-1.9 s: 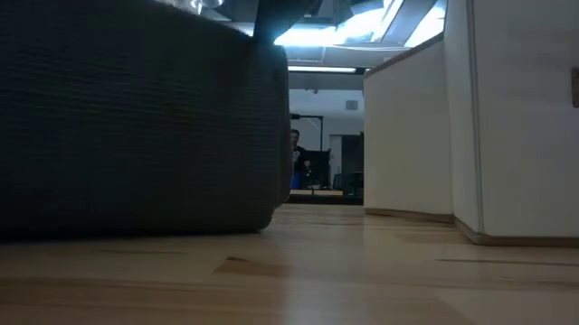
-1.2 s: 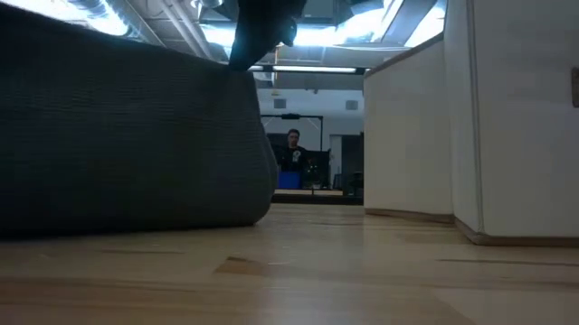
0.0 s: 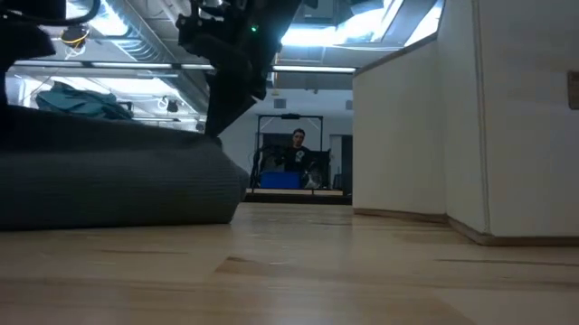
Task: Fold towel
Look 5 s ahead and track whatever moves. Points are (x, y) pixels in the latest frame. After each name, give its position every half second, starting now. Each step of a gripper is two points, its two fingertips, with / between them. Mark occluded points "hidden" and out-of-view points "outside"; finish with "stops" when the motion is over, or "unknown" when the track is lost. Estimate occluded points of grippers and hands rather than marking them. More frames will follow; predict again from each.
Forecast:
gray-green waffle towel: (109, 172) (109, 180) (109, 188) (109, 193) (109, 193) (109, 193) (111, 194) (125, 197) (140, 191) (152, 186) (141, 185)
robot's left gripper: outside outside/(6, 129) (8, 104)/(21, 108) (54, 81)/(54, 82) (105, 72)/(104, 72) (83, 127)/(83, 127) (89, 165)/(89, 165) (191, 216)/(191, 216) (210, 212)/(210, 212) (199, 206)/(199, 206) (179, 203)/(179, 203)
robot's right gripper: (210, 144)/(211, 144) (215, 147)/(223, 144) (236, 157)/(240, 158) (245, 119)/(249, 125) outside/(275, 11) outside outside outside outside outside outside

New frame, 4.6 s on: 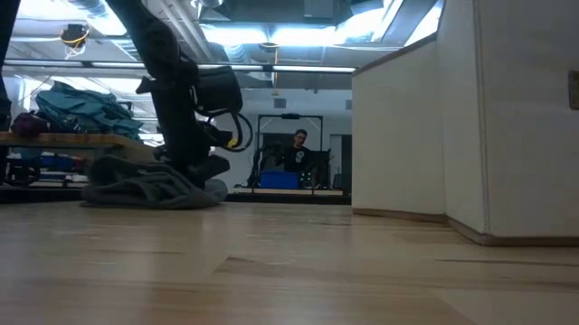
gray-green waffle towel: (152, 186) (138, 185) (127, 186) stops
robot's left gripper: (196, 205)/(196, 205) (176, 203)/(176, 203) (167, 192)/(167, 193) (222, 134)/(222, 134) (288, 104)/(294, 99) (287, 100)/(292, 95) (291, 121)/(296, 111) (290, 124)/(295, 114) (286, 133)/(291, 124) stops
robot's right gripper: outside outside outside outside outside (391, 13)/(403, 17) (394, 85)/(407, 87) (431, 135)/(445, 132) (423, 158)/(436, 155) (439, 175)/(446, 170) (441, 188)/(446, 184)

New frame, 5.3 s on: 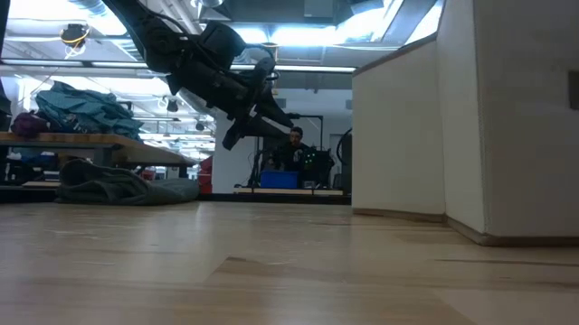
gray checked towel: hidden hidden (346, 122) (337, 99) (334, 109) (326, 117) (316, 122) (309, 124) (305, 124) stops
robot's left gripper: (284, 135)/(290, 126) (278, 134)/(284, 126) (279, 75)/(282, 67) (275, 69)/(278, 61) (272, 68)/(275, 60) (266, 62)/(270, 55) (264, 68)/(265, 60) (275, 61)/(272, 53) (292, 23)/(285, 12) stops
robot's right gripper: (439, 188)/(440, 187) (394, 163)/(394, 163) (344, 89)/(344, 89) (321, 29)/(322, 29) outside outside outside outside outside outside outside

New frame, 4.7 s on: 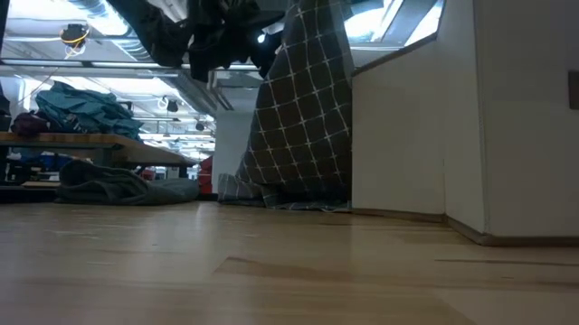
gray checked towel: (304, 122) (304, 122) (298, 127) (292, 131) stops
robot's left gripper: (289, 30)/(281, 18) (287, 15)/(286, 14) (288, 15)/(288, 15) (285, 39)/(285, 39) (295, 50)/(295, 50) stops
robot's right gripper: outside outside outside outside outside/(269, 1) (246, 5)/(266, 25) (257, 20)/(279, 36) (248, 17)/(267, 32) (257, 24)/(276, 37) (276, 39)/(290, 46) (276, 39)/(283, 43)

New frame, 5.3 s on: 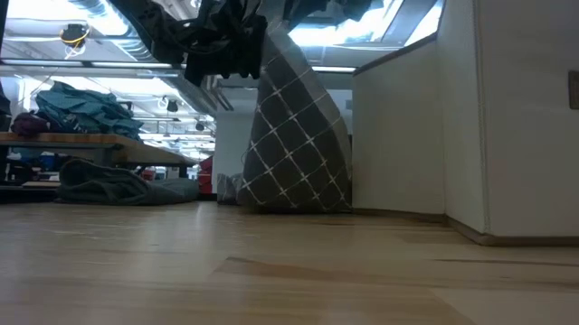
gray checked towel: (293, 134) (299, 131) (308, 125) (308, 116) (308, 123) (307, 128) (302, 128) stops
robot's left gripper: (293, 51)/(293, 51) (277, 31)/(276, 31) (283, 44)/(283, 38) (294, 63)/(296, 55) (295, 64)/(290, 55) (307, 91)/(300, 86) (311, 150)/(304, 149) (325, 160)/(321, 161) (334, 167)/(330, 170) (325, 174)/(325, 174) (302, 185)/(302, 185)
robot's right gripper: (282, 41)/(283, 41) (312, 7)/(312, 8) outside outside outside outside outside outside outside outside outside

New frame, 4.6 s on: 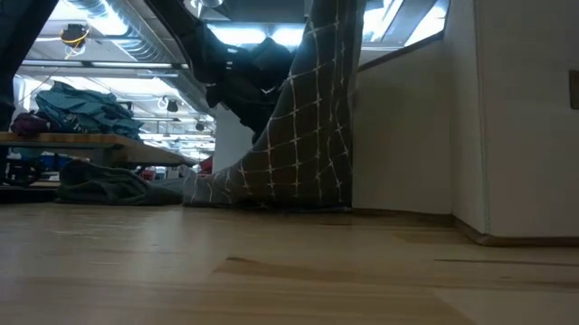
gray checked towel: (299, 130) (299, 130) (299, 130) (299, 130) (299, 128) (298, 125) (300, 125) (303, 126) (308, 123) (306, 125) (283, 124)
robot's left gripper: (321, 171)/(321, 171) (296, 186)/(296, 186) (282, 195)/(282, 195) (307, 183)/(306, 183) (330, 180)/(333, 185) (323, 186)/(325, 190) (328, 188)/(329, 193) (335, 185)/(338, 192) (326, 177)/(326, 177) (285, 94)/(285, 94) (255, 25)/(255, 25)

